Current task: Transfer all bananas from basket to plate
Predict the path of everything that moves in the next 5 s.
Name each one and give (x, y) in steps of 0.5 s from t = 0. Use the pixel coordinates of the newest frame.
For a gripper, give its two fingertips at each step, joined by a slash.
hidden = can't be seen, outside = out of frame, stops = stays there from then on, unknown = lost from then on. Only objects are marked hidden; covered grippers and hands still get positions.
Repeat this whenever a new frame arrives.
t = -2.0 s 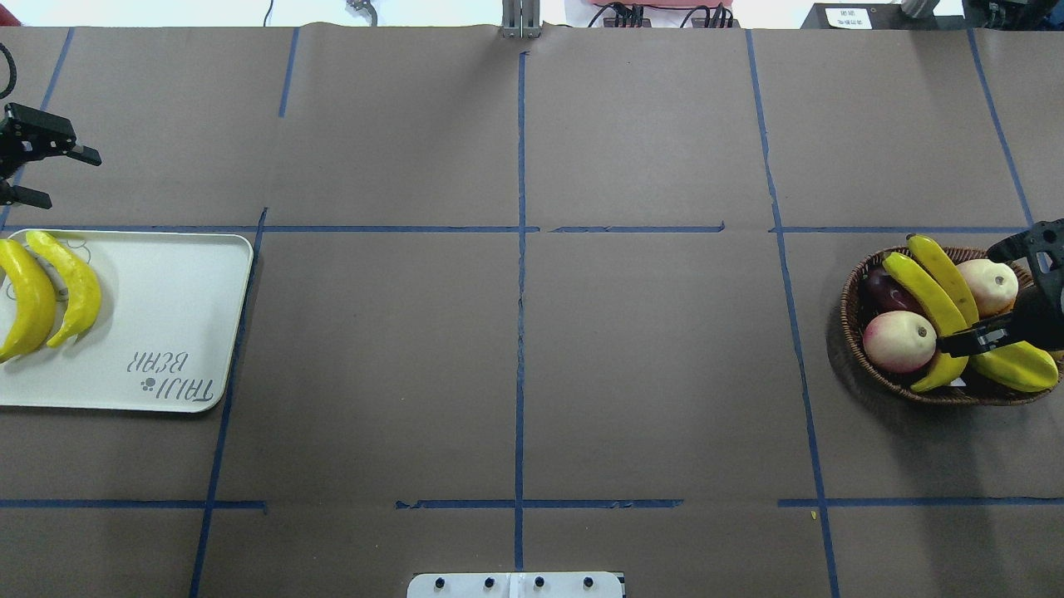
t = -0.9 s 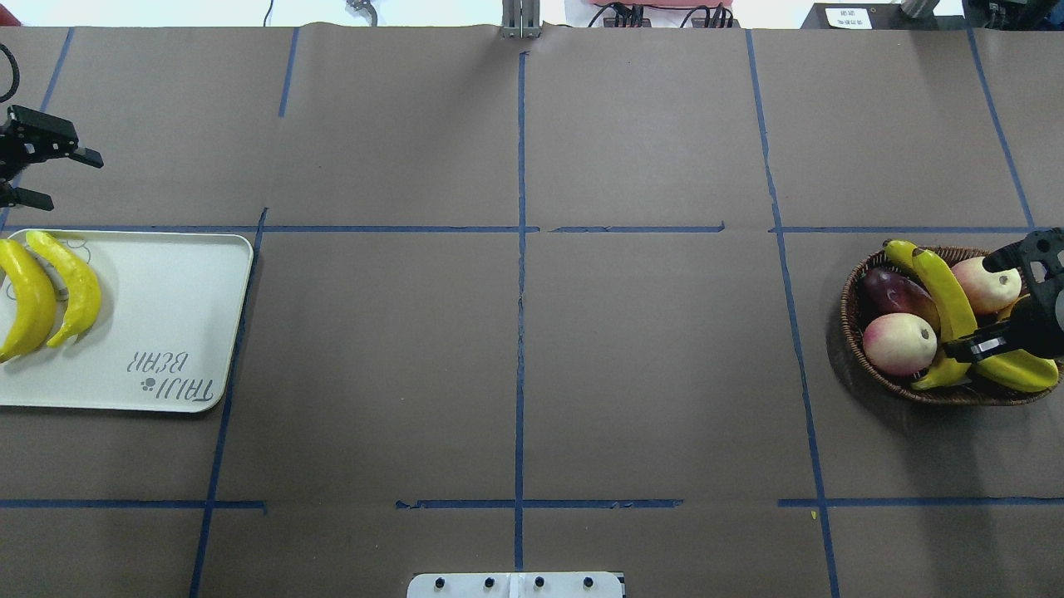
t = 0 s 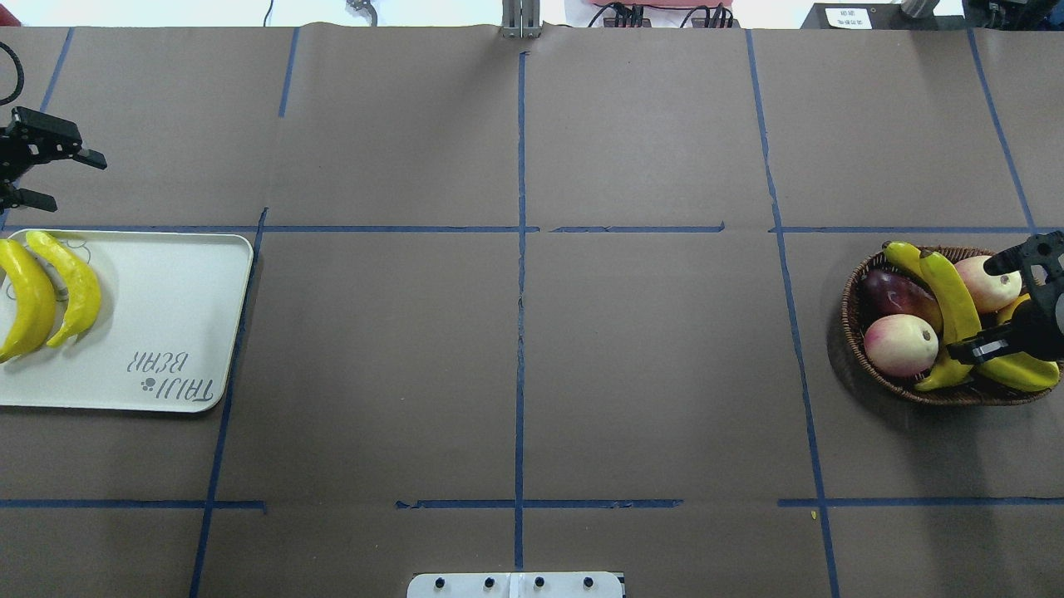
yellow banana: (958, 307) (956, 305) (953, 303) (951, 300) (956, 297) (959, 294) (908, 275) (882, 266) (860, 260) (809, 237) (728, 207)
robot's left gripper: (55, 203)/(102, 165) (57, 205)/(104, 167) (59, 207)/(106, 169) (59, 207)/(106, 169) (60, 207)/(107, 169) (61, 208)/(108, 170) (66, 207)/(113, 169) (72, 201)/(118, 162) (73, 200)/(120, 161) (85, 192)/(131, 152) (131, 172)/(173, 124)
robot's right gripper: (953, 351)/(978, 340) (950, 349)/(979, 338) (949, 347)/(975, 336) (950, 344)/(974, 334) (957, 334)/(982, 324) (975, 317)/(1003, 306) (928, 277)/(953, 267) (900, 264)/(922, 255) (882, 262)/(903, 253) (838, 234)/(859, 226) (748, 202)/(770, 197)

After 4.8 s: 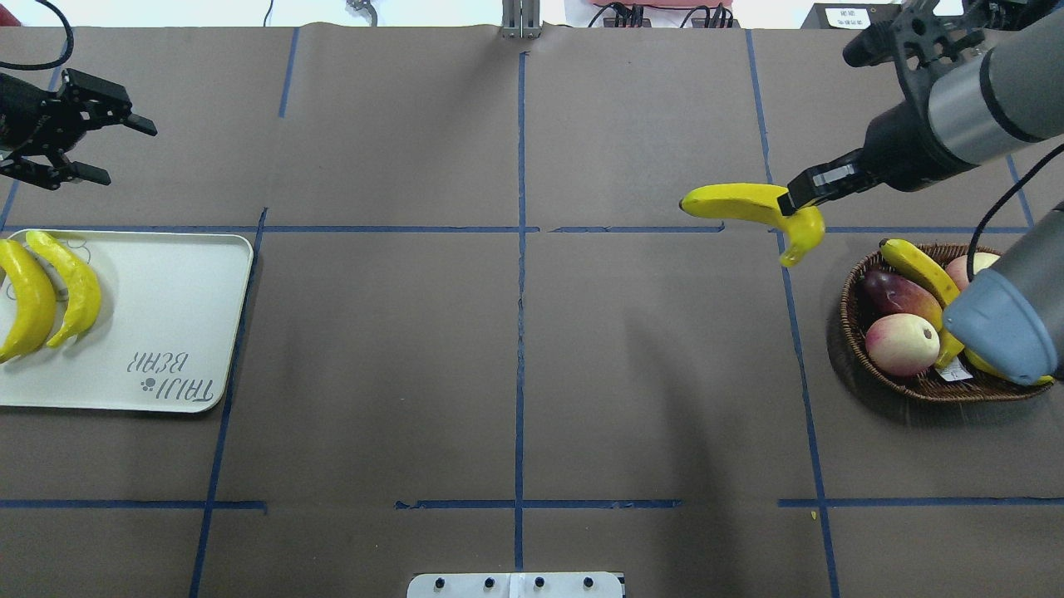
yellow banana: (761, 213) (668, 196) (585, 184) (530, 187) (500, 189) (493, 190) (488, 191) (476, 191) (457, 192) (323, 219) (189, 247)
robot's left gripper: (110, 177)/(153, 133) (194, 162)/(232, 106) (312, 159)/(349, 95) (424, 187)/(462, 120) (455, 197)/(490, 130) (465, 203)/(498, 137) (476, 200)/(499, 151) (478, 182)/(491, 152) (444, 187)/(456, 158) (305, 179)/(315, 152) (174, 222)/(185, 198)
robot's right gripper: (785, 209)/(806, 202) (684, 191)/(708, 188) (601, 182)/(625, 181) (531, 183)/(557, 183) (510, 187)/(537, 187) (502, 186)/(529, 185) (501, 187)/(528, 187) (484, 187)/(548, 185) (504, 173)/(582, 173) (610, 180)/(680, 176) (658, 180)/(725, 172)

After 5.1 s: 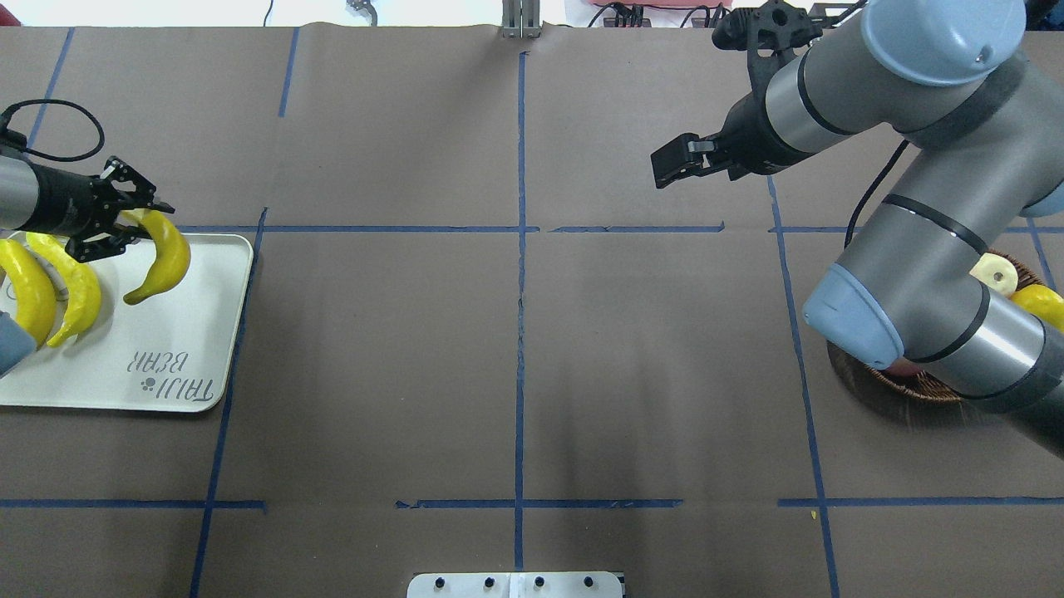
yellow banana: (160, 252) (129, 286) (120, 300) stops
robot's left gripper: (158, 233)/(170, 210) (112, 267)/(128, 247) (62, 268)/(98, 223) (65, 208)/(98, 156) (71, 200)/(103, 148) stops
robot's right gripper: (659, 180)/(726, 173) (659, 182)/(726, 175) (674, 189)/(741, 183) (786, 249)/(849, 230) (867, 222)/(916, 183) (880, 223)/(917, 184) (892, 253)/(925, 218) (885, 267)/(917, 234) (896, 272)/(924, 244) (900, 272)/(924, 247) (898, 268)/(912, 254)

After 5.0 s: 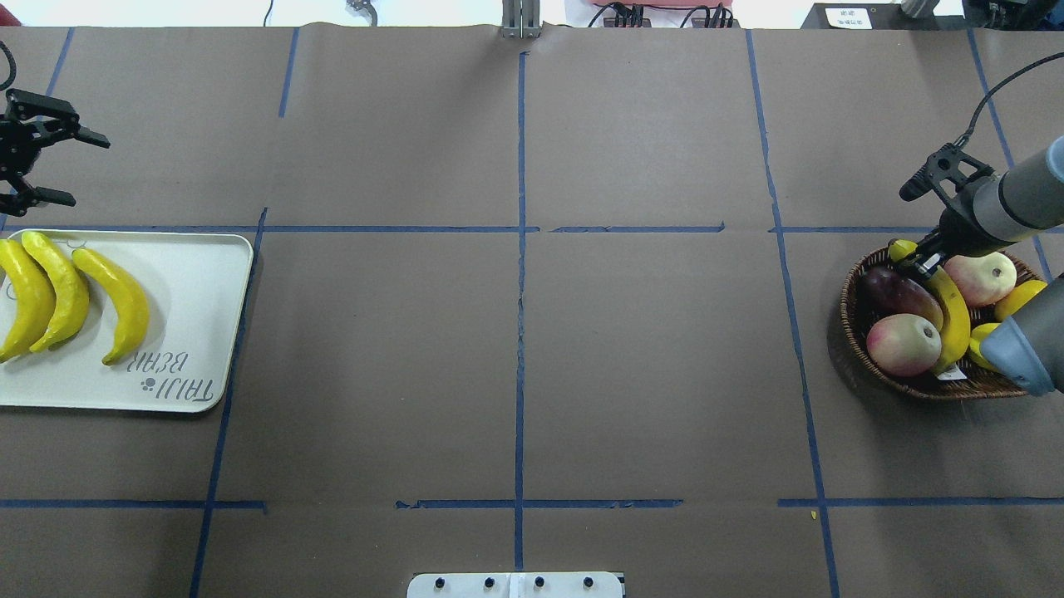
long yellow banana: (941, 301) (952, 297) (961, 293) (848, 260) (700, 257) (565, 257) (454, 262) (408, 259) (401, 258) stops
robot's left gripper: (74, 198)/(106, 145) (74, 198)/(106, 145) (75, 198)/(108, 146) (89, 183)/(121, 130) (123, 149)/(155, 95) (268, 173)/(306, 126) (343, 202)/(386, 163) (349, 223)/(394, 190) (348, 257)/(391, 240) (373, 289)/(413, 277) (390, 300)/(416, 294)
robot's right gripper: (899, 268)/(912, 254) (906, 265)/(920, 251) (911, 255)/(927, 240) (805, 211)/(825, 200) (685, 201)/(707, 199) (567, 198)/(588, 199) (468, 199)/(492, 203) (423, 196)/(447, 202) (419, 195)/(445, 201) stops

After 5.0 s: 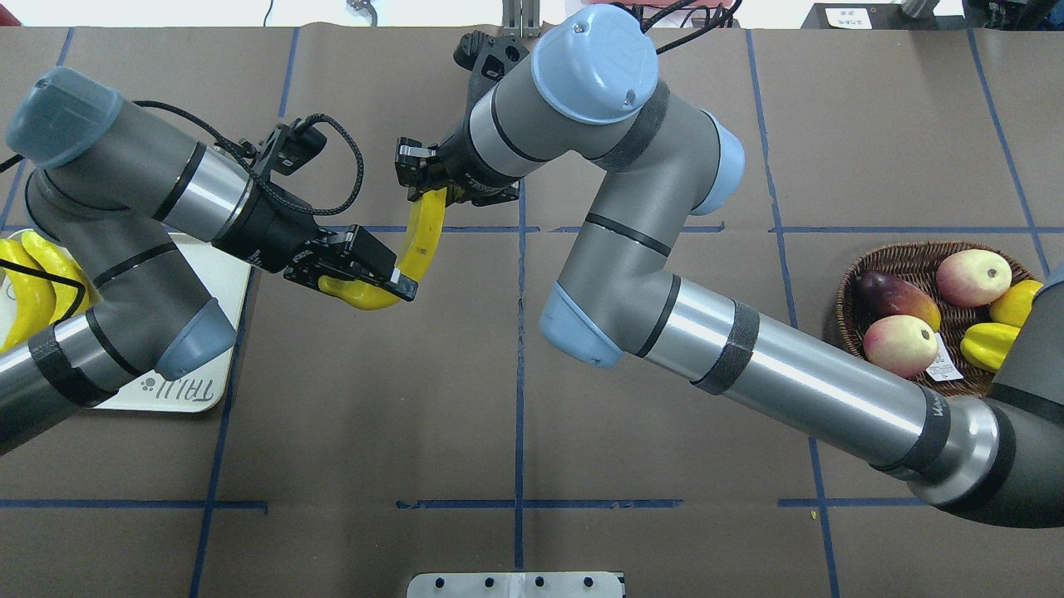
long yellow banana: (397, 259) (397, 259) (395, 257) (392, 254) (374, 242) (351, 218) (284, 182) (220, 175) (156, 199) (130, 222) (167, 249)
robot's left gripper: (390, 300)/(416, 293) (394, 301)/(413, 295) (391, 297)/(410, 292) (388, 295)/(406, 290) (376, 293)/(394, 287) (347, 253)/(364, 237) (304, 207)/(312, 181) (263, 191)/(261, 161) (193, 215)/(185, 187) (170, 229)/(158, 204) (207, 273)/(197, 248)
robot's right gripper: (414, 194)/(440, 201) (414, 194)/(439, 201) (410, 198)/(442, 205) (393, 192)/(463, 205) (412, 167)/(482, 184) (511, 161)/(572, 173) (616, 158)/(672, 164) (664, 152)/(720, 158) (662, 177)/(717, 180) (656, 184)/(711, 186) (656, 185)/(711, 187)

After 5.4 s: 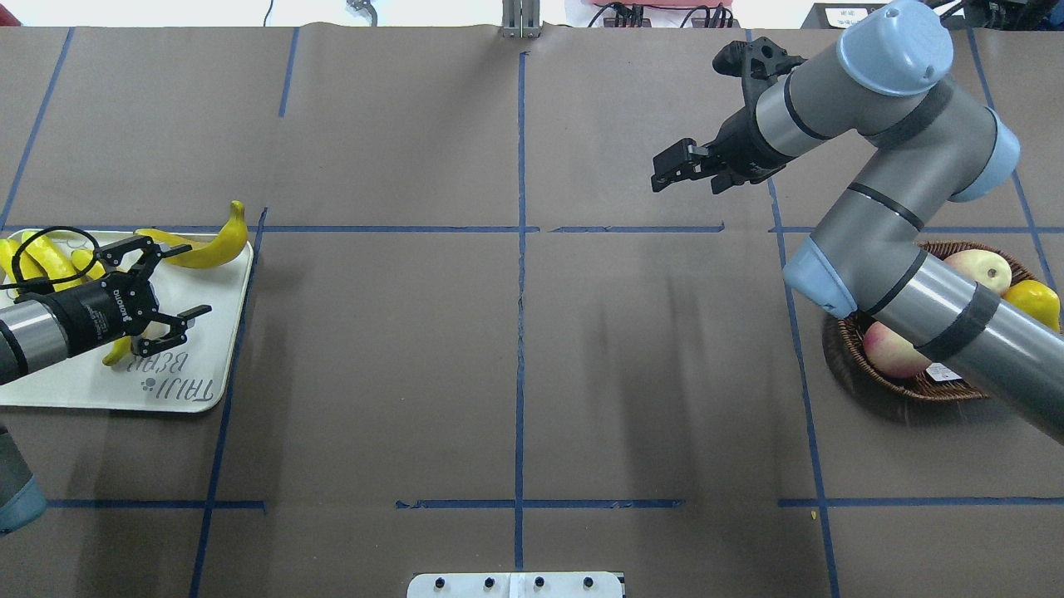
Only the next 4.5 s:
robot's left gripper: (208, 299)/(193, 252) (182, 315)/(171, 256) (121, 292)/(129, 236) (69, 268)/(97, 233) (28, 260)/(74, 250) outside/(4, 253) outside outside outside outside
robot's right gripper: (656, 186)/(710, 187) (658, 183)/(713, 185) (704, 170)/(759, 170) (746, 169)/(800, 164) (759, 167)/(813, 161) (773, 163)/(827, 155) (788, 158)/(842, 150) (882, 145)/(935, 131) (1056, 177)/outside outside

